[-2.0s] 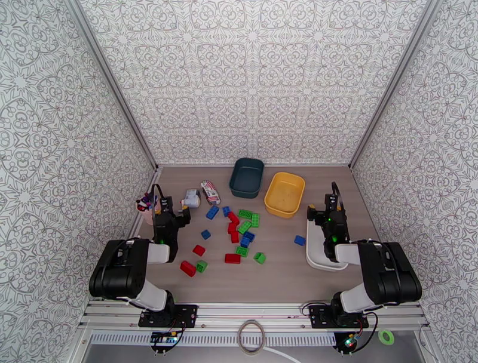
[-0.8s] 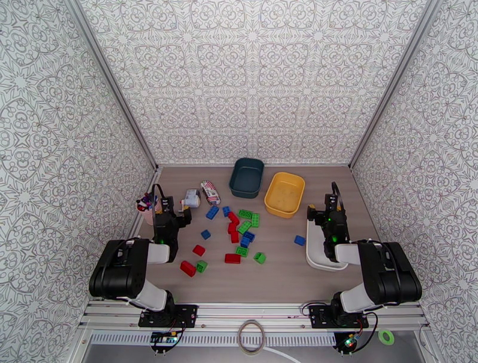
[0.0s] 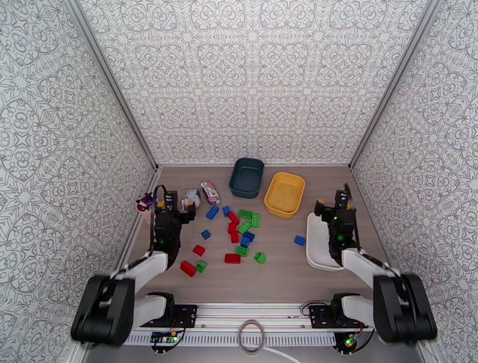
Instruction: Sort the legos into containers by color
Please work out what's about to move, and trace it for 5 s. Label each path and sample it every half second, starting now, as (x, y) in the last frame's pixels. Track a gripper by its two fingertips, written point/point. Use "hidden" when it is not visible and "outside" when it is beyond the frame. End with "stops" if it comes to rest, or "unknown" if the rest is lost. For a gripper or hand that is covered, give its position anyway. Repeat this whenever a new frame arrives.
left gripper: (161, 203)/(190, 202) (156, 202)/(183, 198) (166, 208)/(187, 198) (189, 216)/(206, 206) (194, 230)/(210, 220) (199, 244)/(214, 233) (199, 244)/(214, 233) (198, 244)/(214, 234) (208, 240)/(224, 232) (228, 232)/(245, 227) (260, 224)/(278, 224)
right gripper: (320, 201)/(350, 205) (329, 202)/(354, 210) (319, 215)/(340, 224) (302, 223)/(321, 231) (277, 242)/(295, 242) (254, 259)/(272, 252) (258, 264)/(272, 255) (256, 259)/(266, 254) (263, 249)/(273, 246) (281, 235)/(291, 235) (312, 227)/(321, 231)

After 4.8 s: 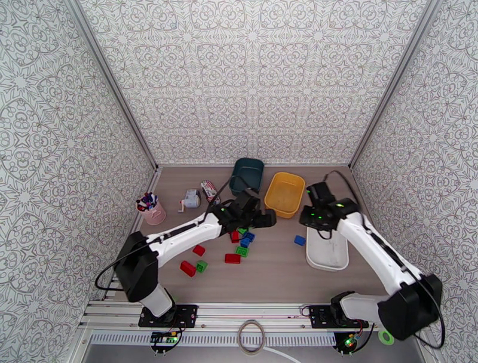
small green lego brick: hidden (327, 242) (322, 255) (322, 255) (322, 255) hidden hidden hidden hidden hidden (322, 256)
long green lego brick: hidden hidden hidden hidden (255, 220) (256, 221) (257, 221) (258, 221) (265, 225) (302, 235) (321, 245)
left gripper: (251, 223)/(270, 222) (275, 225)/(293, 228) (258, 227)/(275, 229) (236, 232)/(253, 230) (214, 237)/(231, 230) (207, 238)/(223, 230) (207, 237)/(223, 229) (208, 236)/(224, 229) (219, 233)/(236, 228) (253, 228)/(271, 227) (274, 230)/(292, 233)
right gripper: (305, 221)/(315, 225) (323, 238)/(332, 244) (315, 238)/(331, 248) (288, 227)/(305, 234) (262, 217)/(278, 220) (253, 215)/(268, 217) (253, 218)/(266, 219) (252, 220)/(264, 221) (260, 224)/(270, 225) (298, 232)/(307, 236) (317, 240)/(329, 248)

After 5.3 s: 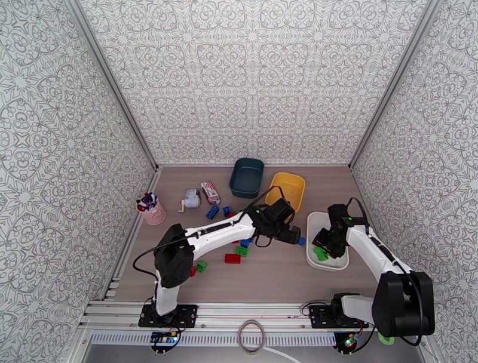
green lego brick: (242, 252) (242, 252) (242, 252) hidden (242, 253) (246, 253) (252, 253) hidden (329, 244) (329, 249) (331, 252)
left gripper: (278, 236)/(295, 240) (238, 229)/(256, 228) (205, 241)/(222, 233) (196, 247)/(212, 237) (194, 246)/(210, 236) (195, 246)/(211, 236) (208, 244)/(225, 236) (235, 232)/(253, 228) (262, 229)/(280, 228) (268, 231)/(286, 232) (246, 242)/(264, 241)
right gripper: (316, 244)/(331, 255) (300, 229)/(317, 237) (256, 257)/(271, 251) (240, 260)/(254, 250) (237, 256)/(249, 249) (240, 255)/(251, 250) (251, 251)/(262, 247) (275, 231)/(286, 231) (306, 232)/(317, 236) (324, 241)/(337, 250) (305, 242)/(322, 249)

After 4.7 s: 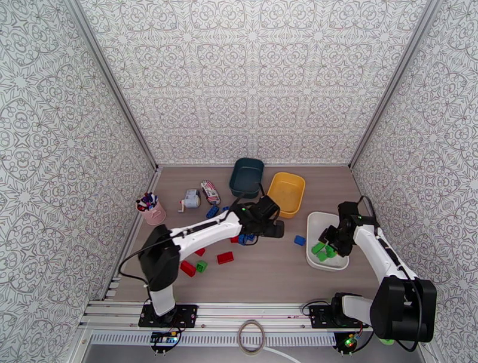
small green lego brick: (202, 266) hidden hidden hidden (201, 267) (201, 267) (201, 267) (204, 268) (210, 268) (216, 261) (222, 252)
long red lego brick: (187, 268) hidden hidden hidden hidden hidden (184, 262) hidden hidden hidden (185, 253)
left gripper: (261, 232)/(279, 233) (237, 248)/(254, 245) (213, 265)/(230, 258) (200, 273)/(217, 264) (193, 274)/(211, 265) (193, 274)/(208, 266) (195, 272)/(207, 265) (199, 270)/(210, 266) (205, 269)/(216, 267) (210, 262)/(221, 260) (217, 253)/(227, 251)
right gripper: (323, 242)/(338, 253) (294, 241)/(310, 247) (265, 241)/(282, 241) (253, 241)/(271, 238) (253, 241)/(271, 238) (253, 241)/(271, 238) (254, 241)/(272, 239) (254, 242)/(272, 240) (255, 242)/(273, 240) (263, 238)/(281, 237) (273, 233)/(291, 234)

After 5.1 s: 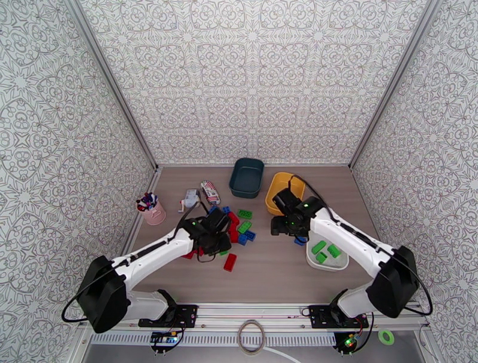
small green lego brick: (223, 250) (275, 235) (313, 230) (322, 236) (321, 235) hidden hidden hidden (320, 235) stops
left gripper: (218, 252)/(229, 249) (270, 235)/(280, 233) (306, 229)/(318, 227) (299, 233)/(317, 231) (256, 221)/(274, 218) (231, 225)/(248, 220) (214, 239)/(230, 232) (196, 252)/(212, 243) (199, 246)/(216, 238) (202, 244)/(218, 235) (202, 241)/(219, 232)
right gripper: (275, 232)/(293, 233) (306, 227)/(323, 235) (324, 228)/(342, 239) (322, 231)/(340, 242) (305, 222)/(323, 233) (286, 218)/(304, 227) (264, 216)/(282, 221) (242, 214)/(259, 215) (240, 217)/(258, 217) (238, 216)/(253, 214) (242, 215)/(254, 213)

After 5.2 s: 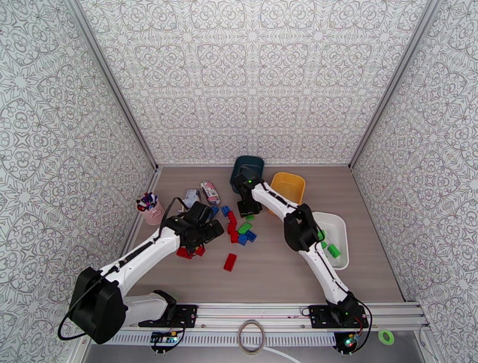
long green lego brick: (249, 215) (266, 210) (321, 233) (317, 255) stops
long green lego brick: (244, 227) (244, 227) hidden (244, 227) (244, 227) (244, 228) (244, 228) (258, 224) (282, 219) (315, 239) (335, 251)
left gripper: (202, 240)/(219, 231) (223, 228)/(240, 222) (269, 225)/(287, 226) (260, 225)/(276, 228) (242, 219)/(257, 222) (239, 224)/(254, 229) (239, 224)/(250, 228) (253, 220)/(263, 222) (276, 214)/(286, 214) (296, 223)/(311, 221) (308, 228)/(326, 225)
right gripper: (243, 214)/(254, 212) (261, 210)/(271, 210) (317, 229)/(326, 235) (313, 237)/(329, 247) (300, 235)/(317, 244) (292, 239)/(309, 246) (290, 236)/(308, 243) (298, 227)/(316, 235) (312, 214)/(330, 225) (322, 215)/(340, 228) (327, 216)/(346, 229)

